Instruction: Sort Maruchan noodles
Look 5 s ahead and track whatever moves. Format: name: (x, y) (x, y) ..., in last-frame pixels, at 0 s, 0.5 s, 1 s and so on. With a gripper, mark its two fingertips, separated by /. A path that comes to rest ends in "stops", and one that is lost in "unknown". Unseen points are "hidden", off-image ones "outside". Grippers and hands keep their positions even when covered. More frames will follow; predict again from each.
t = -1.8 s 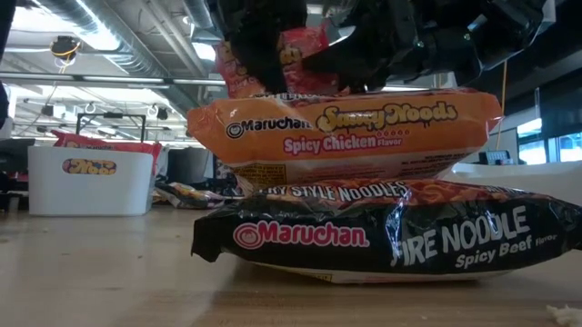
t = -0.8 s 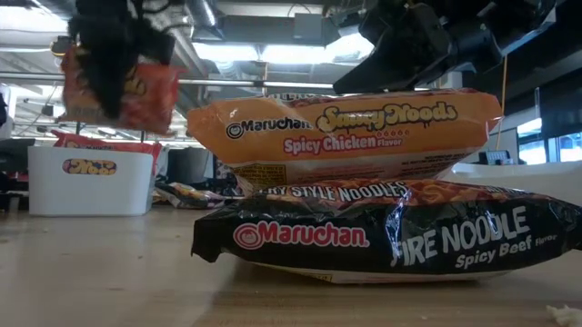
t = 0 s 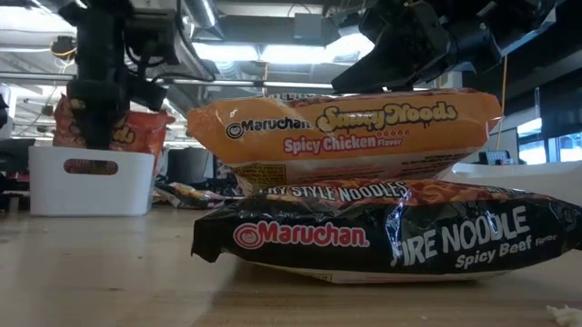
orange Saucy Noods packet: (111, 134) (101, 155) (94, 165) (93, 167) (96, 167) (96, 166) (100, 163) (109, 159) (112, 158) (96, 169) (93, 173)
orange Saucy Noods packet: (105, 170) (102, 170) (104, 171) (110, 171) (114, 172) (113, 172) (114, 172) stops
robot's left gripper: (104, 165)/(102, 165) (90, 180)/(87, 181) (87, 177)/(82, 183) (90, 155)/(82, 167) (90, 155)/(83, 167) (90, 146)/(86, 161) (89, 154)/(90, 166) (94, 154)/(96, 165) (101, 146)/(103, 157) (97, 155)/(97, 165) (99, 156)/(98, 165)

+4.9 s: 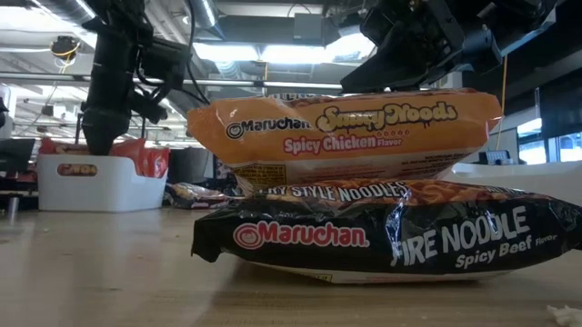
orange Saucy Noods packet: (344, 138) (344, 138) (344, 138) (344, 138) (344, 138) (344, 138) (346, 138) (370, 139) (375, 139) (375, 139) (387, 130)
robot's left gripper: (99, 157)/(98, 165) (113, 142)/(113, 150) (125, 142)/(130, 150) (175, 114)/(184, 112) (227, 98)/(228, 74) (203, 165)/(200, 147) (220, 207)/(215, 192) (261, 190)/(261, 168) (265, 188)/(268, 167) (265, 188)/(269, 167) (287, 164)/(294, 138)
robot's right gripper: (340, 86)/(326, 107) (340, 86)/(326, 107) (340, 86)/(326, 107) (339, 82)/(326, 107) (427, 87)/(391, 132) (481, 65)/(446, 135) (445, 108)/(430, 185) (416, 94)/(404, 174) (400, 91)/(390, 169) (381, 71)/(371, 151) (357, 78)/(351, 124)

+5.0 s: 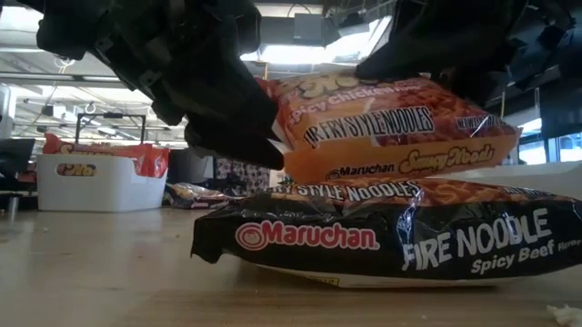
orange Saucy Noods packet: (94, 172) (94, 172) (94, 172) (94, 172) (94, 172) (94, 172) (94, 172) (94, 172) (94, 172) (104, 173) (117, 174)
orange Saucy Noods packet: (387, 130) (375, 123) (354, 110) (323, 74) (302, 60) (302, 62) (267, 71) (186, 92) (109, 103) (121, 133) (131, 151)
white plastic bin: (101, 183) (101, 183) (101, 183) (101, 183) (101, 183) (101, 183) (101, 183) (101, 183) (101, 183) (109, 183) (120, 183)
orange Saucy Noods packet: (118, 173) (118, 173) (118, 173) (118, 173) (118, 173) (118, 173) (118, 173) (118, 173) (118, 173) (123, 173) (133, 173)
robot's left gripper: (287, 164)/(294, 138) (264, 122)/(263, 88) (274, 39)/outside (280, 57)/outside (285, 76)/(279, 24) (280, 65)/(278, 42) (249, 75)/(245, 58) (178, 90)/(176, 83) (108, 96)/(106, 96) (114, 126)/(109, 127) (145, 139)/(142, 140)
robot's right gripper: (357, 78)/(351, 124) (350, 95)/(347, 108) (336, 85)/(334, 94) (307, 48)/(306, 56) (286, 31)/(286, 38) (278, 24)/(278, 41) outside/(320, 28) (380, 54)/(358, 76) (353, 98)/(336, 115) (342, 92)/(328, 108) (353, 98)/(335, 115)

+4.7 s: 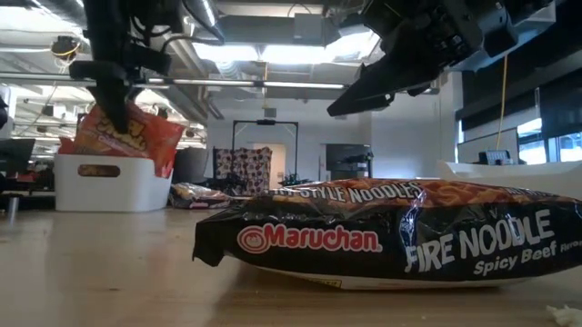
orange Saucy Noods packet: (108, 174) (122, 174) (132, 174) (125, 174) (118, 174) (110, 174) (104, 174) stops
orange Saucy Noods packet: (125, 145) (135, 154) (141, 161) (132, 161) (123, 160) (112, 159) (100, 159) stops
white plastic bin: (112, 183) (126, 184) (135, 184) (129, 184) (122, 184) (115, 183) (109, 183) stops
orange Saucy Noods packet: (125, 173) (138, 173) (147, 174) (142, 174) (137, 174) (132, 174) (128, 174) stops
black Fire Noodle packet: (199, 195) (208, 196) (216, 196) stops
robot's left gripper: (128, 131)/(123, 132) (145, 140)/(143, 141) (127, 162)/(123, 164) (125, 164)/(121, 165) (102, 161)/(97, 162) (101, 165)/(93, 166) (99, 147)/(91, 149) (166, 109)/(169, 101) (216, 80)/(209, 56) (235, 117)/(223, 91) (222, 194)/(209, 177)
robot's right gripper: (346, 97)/(330, 112) (355, 99)/(336, 115) (357, 96)/(336, 114) (358, 95)/(337, 114) (358, 95)/(337, 114) (360, 95)/(337, 114) (360, 95)/(337, 114) (356, 92)/(337, 113) (396, 91)/(367, 122) (448, 71)/(416, 129) (531, 148)/(518, 224)

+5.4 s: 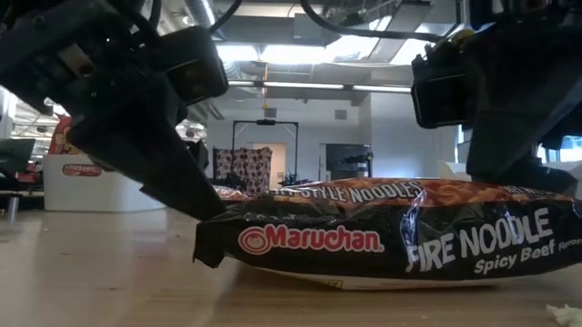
black Fire Noodle packet: (399, 233) (395, 231) (355, 224) (348, 186) (351, 188) (330, 161) (321, 110) (312, 59) (299, 25) (286, 15) (284, 22)
robot's left gripper: (228, 226)/(214, 211) (232, 242)/(222, 227) (258, 226)/(256, 211) (278, 198)/(275, 178) (287, 173)/(284, 149) (241, 110)/(231, 82) (268, 71)/(265, 33) (284, 78)/(284, 34) (293, 59)/(292, 8) (296, 47)/(295, 19) (292, 52)/(291, 26)
robot's right gripper: (465, 182)/(474, 245) (404, 185)/(423, 234) (360, 191)/(380, 245) (316, 101)/(321, 167) (323, 127)/(324, 164) (323, 107)/(320, 127) (344, 15)/(340, 33) (334, 5)/(330, 23) outside outside outside/(350, 13)

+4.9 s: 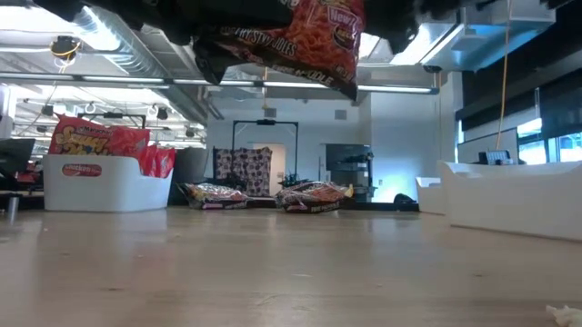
black Fire Noodle packet: (284, 20) (286, 27) (286, 29) (285, 40) (290, 34) (290, 35) (298, 24) (320, 13) (382, 20) (425, 80) (456, 137)
robot's left gripper: (293, 49)/(292, 22) (291, 54)/(290, 29) (291, 55)/(289, 31) (289, 63)/(287, 40) (290, 57)/(288, 33) (289, 59)/(287, 36) (289, 60)/(285, 34) (289, 44)/(287, 20) (263, 36)/(260, 20) (269, 72)/(265, 62) (270, 77)/(265, 66)
robot's right gripper: outside/(333, 19) outside outside (290, 8)/(286, 46) outside/(283, 17) (290, 30)/(285, 66) (293, 38)/(289, 52) (337, 11)/(330, 25) (391, 24)/(387, 31) (427, 92)/(426, 92) (461, 144)/(460, 141)

